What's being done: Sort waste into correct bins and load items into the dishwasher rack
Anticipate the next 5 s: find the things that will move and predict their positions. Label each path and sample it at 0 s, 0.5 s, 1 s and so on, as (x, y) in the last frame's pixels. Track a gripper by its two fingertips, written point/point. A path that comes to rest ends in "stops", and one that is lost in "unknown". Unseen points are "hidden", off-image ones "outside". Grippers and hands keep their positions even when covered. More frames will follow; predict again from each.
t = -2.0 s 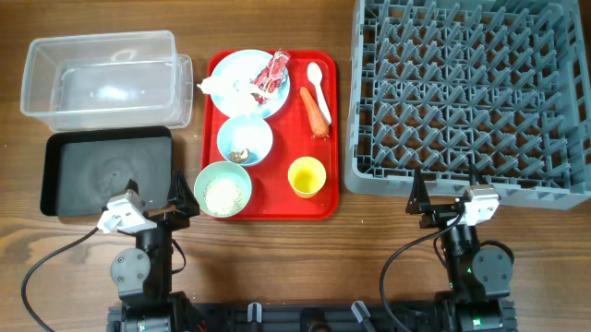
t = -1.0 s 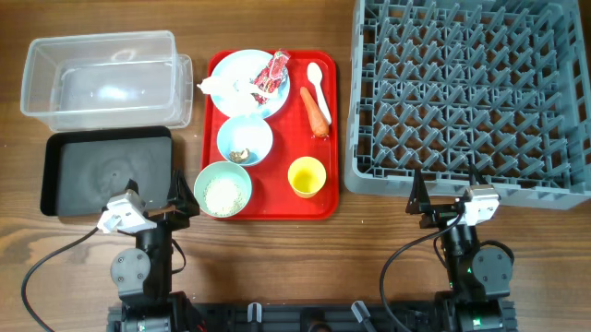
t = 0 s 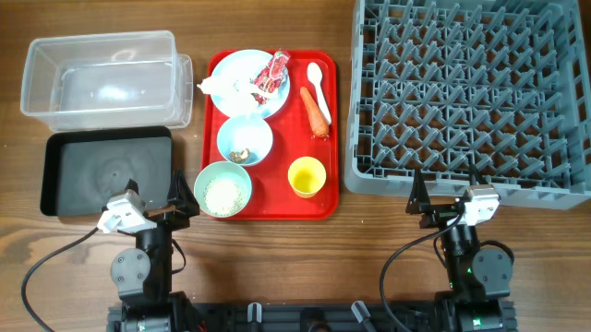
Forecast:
robot's left gripper: (134, 181)/(177, 169) (134, 181)/(177, 169) (134, 181)/(177, 169) (134, 181)/(177, 169) (134, 181)/(177, 169) (134, 181)/(177, 169) (134, 181)/(177, 169) (134, 181)/(177, 169) (124, 149)/(175, 147) (169, 57)/(213, 47) (228, 79)/(266, 73)
robot's right gripper: (418, 169)/(469, 165) (418, 169)/(469, 165) (418, 169)/(469, 165) (418, 169)/(469, 165) (418, 169)/(469, 165) (418, 169)/(469, 165) (418, 169)/(469, 165) (426, 164)/(479, 162) (457, 148)/(528, 142) (424, 62)/(487, 47) (393, 78)/(440, 74)

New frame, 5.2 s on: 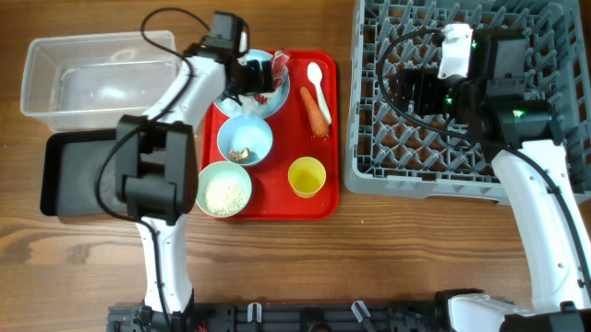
red snack wrapper: (272, 76) (223, 63) (173, 51) (147, 53) (155, 79) (159, 89) (159, 89) (159, 89) (159, 89) hidden hidden
crumpled white napkin: (240, 96) (196, 90) (151, 85) (124, 87) (122, 101) (122, 106) (122, 106) (122, 106) (122, 106) hidden hidden
light blue bowl: (245, 140) (246, 140) (247, 140) (248, 140) (248, 140) (248, 140) (248, 140) (248, 140) (246, 131) (208, 127) (149, 144)
brown food scrap: (239, 155) (240, 155) (241, 154) (241, 154) (241, 154) (241, 154) (241, 154) hidden hidden (170, 147) hidden
robot's left gripper: (235, 89)/(273, 83) (256, 87)/(256, 87) (210, 47)/(210, 47) (109, 75)/(110, 75) (110, 94)/(123, 74) (103, 56)/(136, 23) (250, 128)/(287, 133) (271, 138)/(289, 143) (275, 143)/(275, 143) (243, 117)/(243, 117) (153, 133)/(153, 133)

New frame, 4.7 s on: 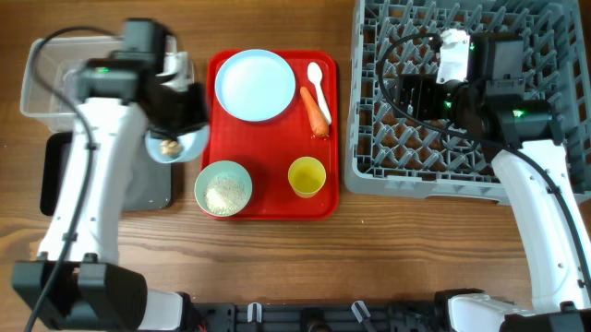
light blue bowl: (177, 135) (134, 148) (113, 149) (138, 123) (162, 96) (198, 107) (237, 130) (257, 140) stops
brown food scrap: (170, 147) hidden hidden hidden hidden hidden (86, 174) stops
mint green bowl: (223, 189) (223, 189) (223, 189) (223, 189) (223, 189) (223, 189) (223, 189) (223, 189) (223, 189) (226, 191) (206, 179)
white rice: (223, 196) (223, 196) (223, 196) (223, 196) (223, 196) (223, 196) (223, 196) (223, 196) (223, 196) (227, 198) (205, 188)
robot's left gripper: (205, 122)/(205, 122) (140, 145)/(140, 145) (108, 143)/(108, 142) (98, 136)/(98, 136) (140, 95)/(140, 95) (265, 113)/(265, 113) (283, 143)/(283, 143) (258, 132)/(292, 138) (241, 186)/(270, 184) (255, 195)/(261, 195) (251, 181)/(251, 181)

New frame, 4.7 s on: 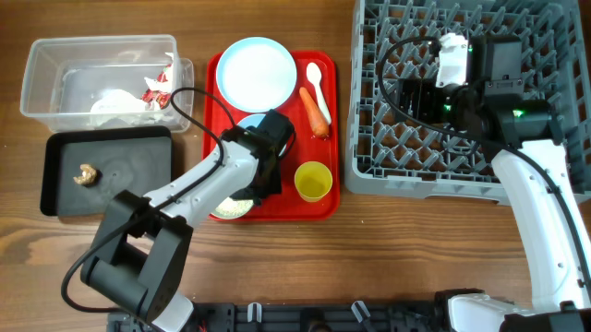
mint green bowl: (228, 192) (186, 168) (144, 145) (132, 146) (126, 146) (111, 151) (105, 157) (106, 156) (105, 151) (117, 137) (145, 129)
white rice: (229, 199) (185, 178) (141, 156) (127, 169) (126, 177) stops
robot's left gripper: (257, 192)/(257, 192) (233, 156)/(234, 156) (159, 124)/(159, 124) (139, 137)/(139, 137) (119, 131)/(119, 131) (103, 135)/(103, 135) (94, 146)/(94, 146) (92, 141)/(92, 141) (86, 135)/(86, 135) (102, 124)/(102, 124) (164, 128)/(164, 128)

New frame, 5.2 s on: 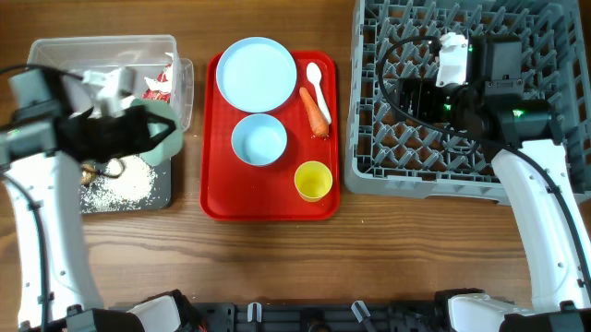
mint green bowl: (154, 132) (180, 151) (207, 170) (233, 189) stops
yellow cup: (313, 181) (313, 181) (313, 181) (313, 181) (313, 181) (319, 180) (319, 161) (309, 115) (300, 69) (314, 75) (353, 99)
robot's left gripper: (177, 124)/(177, 124) (263, 174)/(263, 174) (265, 190)/(265, 190) (242, 181)/(268, 182) (285, 157)/(307, 159) (298, 176)/(310, 179) (307, 171)/(307, 171) (275, 75)/(275, 75) (283, 73)/(283, 73) (299, 78)/(299, 78) (300, 78)/(300, 76)
robot's right gripper: (389, 94)/(434, 91) (389, 94)/(434, 92) (389, 94)/(434, 92) (389, 94)/(434, 92) (389, 94)/(434, 93) (389, 95)/(434, 93) (388, 93)/(433, 92) (359, 71)/(393, 57) (338, 85)/(347, 51) (310, 91)/(314, 69) (388, 59)/(399, 59)

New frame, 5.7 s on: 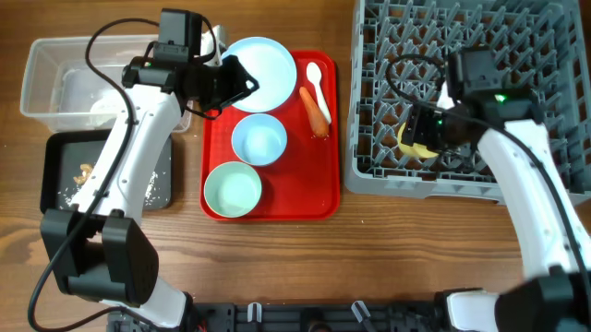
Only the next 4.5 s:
yellow cup: (416, 140) (414, 148) (411, 155) (408, 162) stops
orange carrot: (315, 113) (315, 113) (315, 113) (315, 113) (315, 113) (312, 114) (302, 98) (130, 153) (125, 194) (129, 193)
robot's left gripper: (248, 89)/(257, 85) (234, 90)/(243, 86) (244, 94)/(255, 91) (314, 98)/(328, 96) (305, 111)/(329, 107) (312, 111)/(320, 109) (299, 94)/(307, 92) (121, 146)/(128, 140) (115, 192)/(120, 185) (110, 191)/(121, 172)
robot's right gripper: (405, 135)/(437, 144) (395, 148)/(426, 157) (388, 107)/(428, 118) (440, 99)/(479, 118) (440, 100)/(479, 118) (440, 100)/(479, 117) (440, 100)/(479, 118) (439, 100)/(480, 117) stops

